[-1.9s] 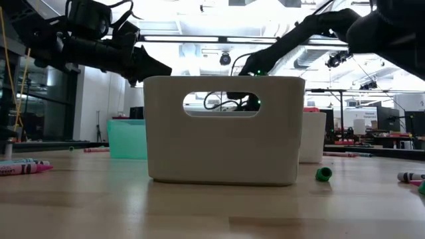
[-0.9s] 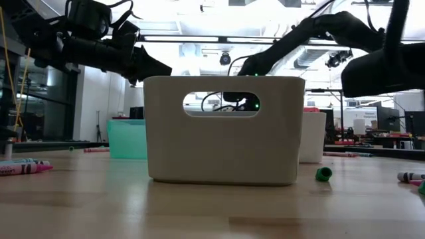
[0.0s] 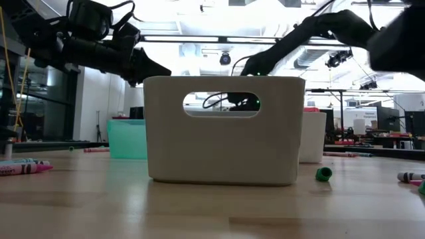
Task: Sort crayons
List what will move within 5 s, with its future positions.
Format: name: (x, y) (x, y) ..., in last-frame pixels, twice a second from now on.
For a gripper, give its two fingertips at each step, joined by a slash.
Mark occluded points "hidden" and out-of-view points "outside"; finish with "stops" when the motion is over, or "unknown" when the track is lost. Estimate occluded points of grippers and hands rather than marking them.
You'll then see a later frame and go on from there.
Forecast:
robot's left gripper: (170, 77)/(171, 74) (169, 80)/(170, 77) (169, 79)/(170, 76) (167, 85)/(168, 84) (165, 89)/(166, 89) (169, 72)/(171, 71) stops
robot's right gripper: (256, 145)/(255, 146) (252, 136)/(252, 139) (254, 135)/(254, 135) (244, 127)/(244, 127) (248, 131)/(248, 131) (251, 126)/(251, 126) (247, 135)/(248, 136) (242, 138)/(248, 140) (241, 144)/(248, 145) (240, 149)/(247, 150) (251, 154)/(257, 152)

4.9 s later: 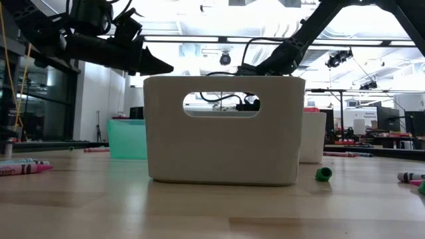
dark crayon: hidden hidden hidden hidden (212, 34) (210, 37) (208, 43) (214, 55) (218, 54) hidden hidden
robot's left gripper: (171, 70)/(173, 69) (171, 70)/(173, 69) (169, 73)/(170, 71) (155, 62)/(156, 58) (167, 41)/(165, 36) (173, 51)/(170, 50) (168, 33)/(166, 32) (168, 32)/(166, 33) (168, 27)/(167, 27) (168, 32)/(167, 32) (167, 54)/(166, 51)
robot's right gripper: (251, 153)/(258, 152) (256, 154)/(258, 154) (268, 144)/(268, 144) (260, 105)/(260, 105) (229, 54)/(229, 54) (220, 61)/(220, 61) (222, 60)/(222, 60) (236, 74)/(236, 74) (238, 64)/(237, 66) (241, 37)/(236, 50) (271, 88)/(270, 97)

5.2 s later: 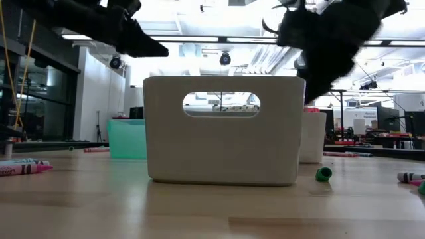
dark crayon: hidden hidden hidden hidden hidden hidden hidden hidden (141, 112) (177, 79) (194, 55)
pink crayon: (97, 150) (97, 150) (97, 150) (97, 150) (97, 150) (97, 150) (97, 150) (96, 150) (86, 151) (76, 152) (75, 152)
robot's left gripper: (168, 54)/(167, 52) (160, 71)/(163, 70) (141, 112)/(146, 112) (136, 122)/(140, 123) (127, 143)/(131, 144) (125, 149)/(129, 150) (125, 149)/(129, 150) (127, 149)/(128, 149) (142, 118)/(142, 118) (184, 72)/(184, 72) outside
robot's right gripper: (294, 109)/(292, 114) (287, 68)/(292, 66) (295, 94)/(302, 91) (292, 107)/(298, 104) (290, 103)/(296, 101) stops

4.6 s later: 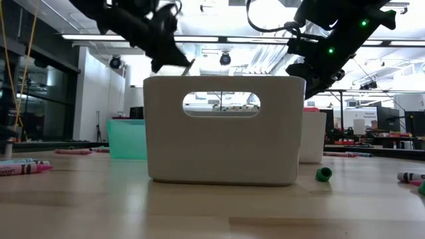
dark crayon: (186, 71) (196, 51) (207, 32) hidden hidden hidden hidden hidden hidden hidden hidden
robot's left gripper: (191, 64)/(191, 64) outside outside (225, 47)/(225, 47) (236, 58)/(231, 65) (215, 51)/(212, 55) (183, 52)/(185, 49) (179, 67)/(181, 61) (181, 70)/(182, 62) (180, 77)/(181, 70) (180, 77)/(181, 71)
robot's right gripper: (290, 104)/(296, 102) (289, 103)/(295, 101) (289, 103)/(295, 101) (289, 103)/(295, 101) (290, 104)/(296, 102) (291, 104)/(296, 102) (292, 103)/(297, 101) (309, 126)/(316, 125) (328, 140)/(336, 140) (329, 149)/(337, 147) (330, 150)/(338, 148)

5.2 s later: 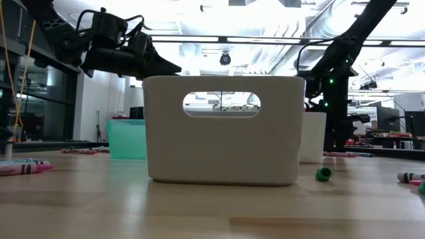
peach crayon: (341, 155) (339, 155) (337, 154) (335, 154) (334, 154) (334, 154) (333, 154) (332, 152) (331, 149) hidden hidden
robot's left gripper: (180, 77)/(181, 71) (180, 77)/(181, 71) (180, 77)/(181, 71) (180, 77)/(181, 71) (180, 77)/(181, 71) (180, 76)/(181, 70) (181, 73)/(182, 68) (180, 71)/(181, 65) (174, 63)/(175, 56) (173, 67)/(173, 61) (173, 66)/(174, 60)
robot's right gripper: (330, 153)/(338, 151) (331, 157)/(339, 155) (337, 155)/(338, 154) (335, 152)/(335, 152) (323, 137)/(323, 137) (326, 145)/(329, 144) (325, 153)/(335, 150) (332, 159)/(333, 159) (321, 136)/(321, 136) (305, 96)/(305, 96) (275, 77)/(275, 77)

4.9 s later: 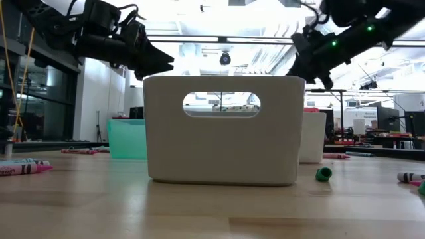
dark crayon: hidden hidden hidden hidden hidden hidden hidden (259, 60) (248, 52) (233, 53) (218, 54)
robot's left gripper: (173, 67)/(174, 61) (174, 65)/(174, 58) (175, 59)/(175, 53) (174, 64)/(175, 58) (175, 64)/(175, 56) (174, 56)/(173, 48) (165, 59)/(164, 52) (170, 40)/(169, 32) (179, 38)/(178, 31) (172, 21)/(170, 12) (171, 22)/(169, 13)
robot's right gripper: (279, 84)/(279, 84) (288, 93)/(288, 93) (300, 135)/(306, 135) (297, 153)/(305, 151) (305, 157)/(306, 157) (299, 146)/(299, 146) (279, 110)/(279, 110) (255, 54)/(255, 54) (245, 45)/(245, 45) (237, 53)/(237, 53) (217, 54)/(217, 54)

